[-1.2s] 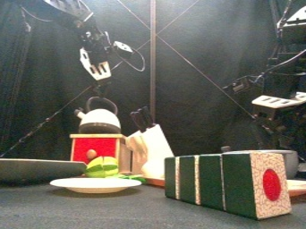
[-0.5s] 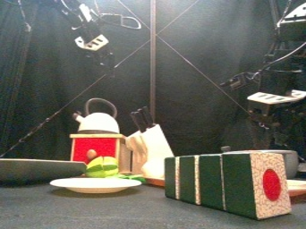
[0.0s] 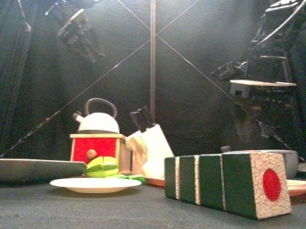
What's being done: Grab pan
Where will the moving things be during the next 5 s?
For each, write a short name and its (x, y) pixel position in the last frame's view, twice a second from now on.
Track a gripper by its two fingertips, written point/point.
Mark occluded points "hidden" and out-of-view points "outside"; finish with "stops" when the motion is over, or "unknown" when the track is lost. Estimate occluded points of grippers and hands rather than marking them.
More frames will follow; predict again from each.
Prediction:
left gripper: (104, 56)/(93, 62) (86, 62)/(80, 72) (76, 66)/(76, 80) (73, 65)/(75, 82) stops
right gripper: (245, 141)/(268, 137) (220, 108)/(241, 116) (188, 76)/(206, 96) (182, 80)/(199, 102) (195, 110)/(215, 129) (207, 138)/(229, 153) (210, 151)/(230, 162) (212, 164)/(230, 172) (214, 171)/(225, 175) (214, 167)/(220, 169) (215, 154)/(219, 157)

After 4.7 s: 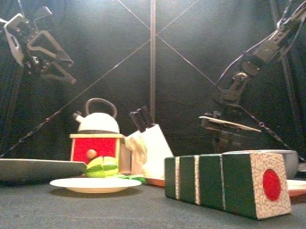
peach pan with gray handle: hidden (196, 148) (194, 139) (185, 102) (181, 109) (149, 102) (132, 101) (130, 103) (128, 105) (128, 107) (124, 109)
left gripper: (73, 64)/(75, 82) (73, 64)/(75, 82) (73, 64)/(75, 82) (73, 55)/(82, 73) (97, 55)/(103, 68) (112, 68)/(113, 80) (118, 81)/(108, 92) (116, 92)/(104, 99) (114, 97)/(105, 100) (113, 98)/(106, 101) (111, 99)/(104, 102)
right gripper: (214, 163)/(219, 165) (215, 148)/(220, 151) (213, 137)/(218, 141) (205, 99)/(210, 108) (203, 103)/(210, 113) (175, 99)/(181, 111) (158, 98)/(165, 111) (156, 99)/(163, 112) (155, 101)/(162, 113) (154, 102)/(161, 114) (150, 101)/(160, 116)

